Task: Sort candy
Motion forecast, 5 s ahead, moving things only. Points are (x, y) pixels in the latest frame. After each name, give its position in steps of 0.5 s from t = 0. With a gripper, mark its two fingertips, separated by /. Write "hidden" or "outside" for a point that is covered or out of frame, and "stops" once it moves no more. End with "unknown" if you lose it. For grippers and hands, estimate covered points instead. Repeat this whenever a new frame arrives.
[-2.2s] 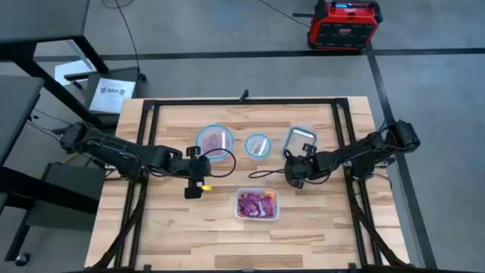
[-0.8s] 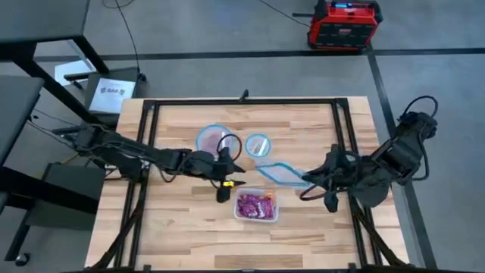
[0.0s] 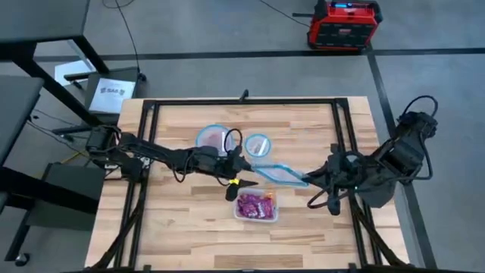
clear rectangular lid with blue rim: (279, 174) (278, 172) (263, 190) (249, 207) (239, 219) (248, 205) (257, 192) (255, 188) (255, 190) (255, 193) (255, 196)
left gripper: (258, 184)/(255, 170) (260, 180)/(255, 169) (248, 187)/(245, 179) (237, 194)/(234, 189) (228, 199)/(227, 197) (233, 198)/(233, 195) (238, 197)/(238, 194) (237, 196)/(237, 193) (237, 198)/(236, 195) (235, 198)/(234, 195) (232, 197)/(231, 194)
right gripper: (301, 180)/(302, 178) (300, 178)/(301, 176) (291, 188)/(291, 180) (282, 197)/(281, 184) (277, 204)/(275, 187) (285, 203)/(284, 188) (293, 202)/(294, 189) (294, 201)/(296, 189) (294, 201)/(296, 189) (293, 200)/(294, 189) (291, 199)/(292, 190)

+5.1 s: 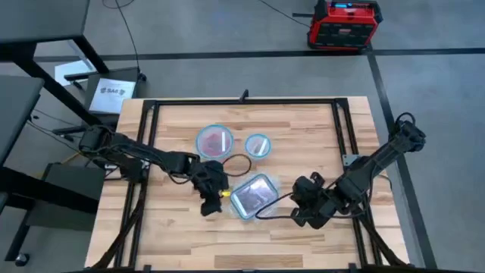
clear rectangular lid with blue rim: (255, 196) (254, 197) (258, 196) (262, 196) (266, 195) (267, 195) (267, 194) (255, 199) (255, 199) (253, 200) (249, 201)
rectangular container of purple candy: (258, 199) (258, 199) (262, 199) (266, 200) (270, 200) (269, 199) (267, 197) (255, 202) (255, 202) (253, 202) (249, 203)
left gripper: (231, 196)/(230, 193) (231, 199)/(231, 196) (230, 200)/(230, 197) (229, 201)/(229, 198) (228, 202)/(227, 199) (227, 204)/(227, 198) (227, 205)/(226, 197) (225, 206)/(225, 197) (224, 206)/(223, 197) stops
right gripper: (290, 199)/(292, 190) (272, 192)/(272, 188) (274, 188)/(273, 184) (276, 184)/(275, 179) (279, 180)/(278, 175) (284, 192)/(284, 186) (289, 205)/(290, 199) (281, 221)/(282, 218) (270, 213)/(270, 210) (254, 204)/(255, 202) (241, 204)/(241, 201)

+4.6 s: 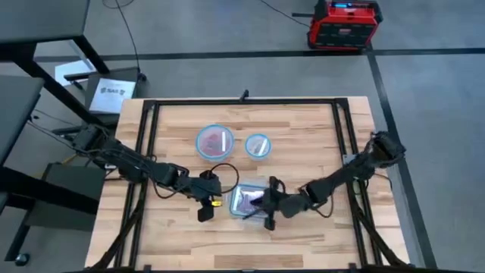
clear rectangular lid with blue rim: (252, 200) (248, 202) (249, 206) (248, 207) (247, 209) (247, 210) (248, 208) (251, 206) (252, 203) stops
rectangular container of purple candy: (252, 202) (248, 203) (249, 206) (248, 208) (247, 210) (247, 211) (248, 209) (251, 206) (252, 204) stops
left gripper: (223, 205)/(222, 196) (220, 206)/(220, 197) (218, 202)/(217, 193) (216, 210)/(215, 202) (214, 217)/(213, 210) (215, 221)/(214, 215) (226, 208)/(224, 204) (230, 203)/(227, 200) (225, 200)/(224, 197) stops
right gripper: (250, 203)/(251, 201) (238, 204)/(238, 201) (239, 203)/(239, 201) (245, 201)/(247, 198) (252, 198)/(254, 196) (258, 196)/(259, 193) (258, 196)/(260, 193) (258, 197)/(259, 194) (249, 201)/(250, 198) (239, 203)/(241, 200) (241, 201)/(243, 199)

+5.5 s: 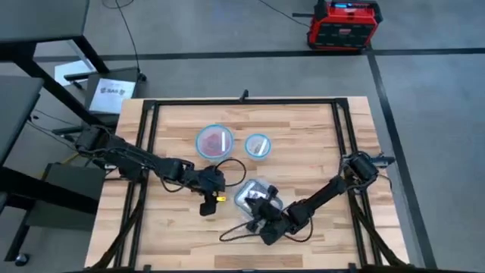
clear rectangular lid with blue rim: (258, 201) (262, 199) (266, 198) (265, 198) (265, 200) (264, 201) (266, 201) (269, 199) (269, 199) (269, 197) (269, 192)
rectangular container of purple candy: (258, 202) (262, 200) (265, 199) (265, 200) (265, 200) (265, 201) (267, 200) (270, 199) (270, 199) (269, 198) (269, 194)
left gripper: (227, 199)/(225, 197) (230, 202)/(229, 198) (234, 203)/(233, 199) (240, 201)/(239, 198) (239, 206)/(239, 203) (238, 211)/(238, 207) (243, 213)/(244, 209) (251, 210)/(251, 207) (250, 205)/(250, 202) (253, 195)/(252, 192) (255, 181)/(253, 178)
right gripper: (245, 200)/(246, 198) (269, 197)/(270, 194) (288, 194)/(288, 191) (287, 192)/(287, 189) (287, 194)/(288, 191) stops

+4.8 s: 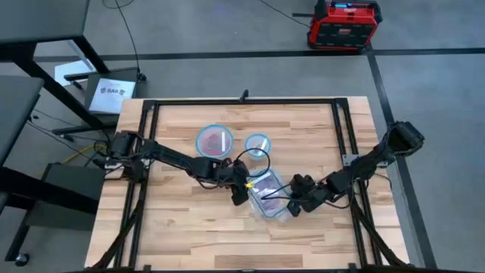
clear rectangular lid with blue rim: (269, 193) (268, 190) (268, 190) (268, 189) (268, 188) (268, 186) (266, 186) (261, 187) stops
rectangular container of purple candy: (269, 195) (268, 192) (268, 192) (268, 191) (268, 190) (268, 188) (266, 187) stops
left gripper: (255, 187)/(253, 184) (255, 171)/(254, 168) (250, 174)/(249, 171) (252, 173)/(251, 170) (255, 171)/(253, 168) (251, 172)/(250, 169) (243, 184)/(242, 180) (242, 187)/(241, 184) (247, 192)/(246, 189) (250, 191)/(249, 188) (251, 192)/(251, 189)

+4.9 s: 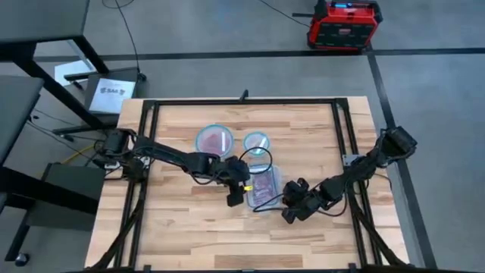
clear rectangular lid with blue rim: (262, 187) (262, 187) (262, 187) (264, 187) (264, 187) (264, 187) (264, 188) (262, 191) (261, 193) (262, 195) (263, 199)
rectangular container of purple candy: (262, 188) (262, 188) (262, 188) (264, 188) (264, 188) (264, 188) (264, 190) (262, 192) (261, 193) (262, 195) (263, 200)
left gripper: (253, 189)/(252, 186) (248, 197)/(247, 194) stops
right gripper: (282, 200)/(283, 197) (282, 200)/(283, 197) (282, 200)/(283, 197) (283, 200)/(283, 197) (288, 191)/(289, 187) (280, 172)/(281, 168) (276, 170)/(276, 166) (277, 172)/(277, 168) (279, 173)/(279, 169) (280, 175)/(280, 171) (280, 184)/(280, 180)

